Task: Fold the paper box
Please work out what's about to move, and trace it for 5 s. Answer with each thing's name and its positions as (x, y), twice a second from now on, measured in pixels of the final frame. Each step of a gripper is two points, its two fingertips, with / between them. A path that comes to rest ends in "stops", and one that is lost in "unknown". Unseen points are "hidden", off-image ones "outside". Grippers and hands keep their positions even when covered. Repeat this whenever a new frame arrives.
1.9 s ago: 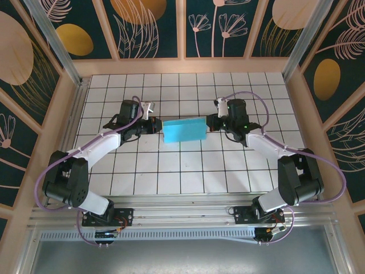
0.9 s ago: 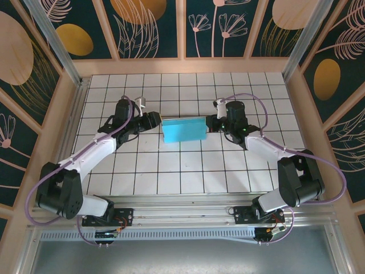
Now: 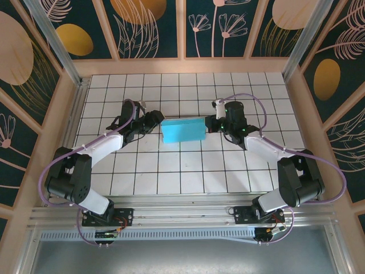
robot's left gripper: (158, 122)/(163, 117) (159, 123)/(162, 119) (159, 122)/(162, 119) (159, 122)/(162, 120) (159, 122)/(162, 120) (160, 124)/(162, 122) (160, 124)/(162, 122) (159, 127)/(163, 123) stops
robot's right gripper: (205, 120)/(206, 119) (204, 122)/(207, 121) (202, 125)/(209, 124) (207, 118)/(215, 120) (204, 122)/(208, 127) (204, 125)/(207, 127) (205, 123)/(210, 128) (207, 119)/(212, 124) (206, 123)/(209, 127) (205, 122)/(211, 128) (205, 124)/(208, 126)

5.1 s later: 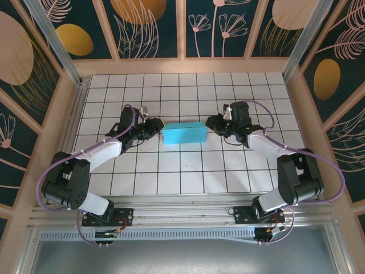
blue paper box: (185, 132) (185, 133) (185, 134) (186, 138) (187, 150) (187, 155) (189, 146) (188, 126) (188, 107) (188, 99) (188, 99)
robot's left gripper: (161, 127)/(164, 125) (162, 128)/(167, 125) (163, 130)/(165, 129) (163, 136)/(165, 135) (160, 154)/(166, 151) (161, 154)/(169, 151) (168, 147)/(173, 145) (165, 103)/(169, 101) (166, 98)/(172, 94) (161, 87)/(170, 82) (118, 109)/(138, 103)
robot's right gripper: (205, 124)/(208, 125) (205, 123)/(208, 125) (205, 123)/(207, 124) (206, 130)/(209, 132) (208, 149)/(217, 153) (208, 155)/(217, 159) (206, 147)/(209, 149) (199, 105)/(203, 107) (193, 95)/(205, 101) (208, 78)/(222, 84) (239, 107)/(259, 111)

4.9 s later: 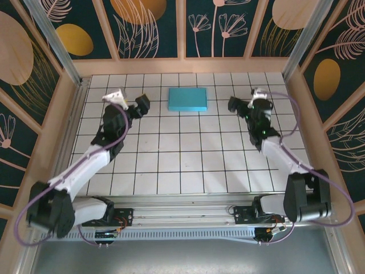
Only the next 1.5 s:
robot's left gripper: (126, 100)/(144, 95) (96, 136)/(117, 129) (90, 139)/(111, 133) (96, 127)/(117, 123)
robot's right gripper: (234, 98)/(253, 102) (246, 125)/(265, 129) stops

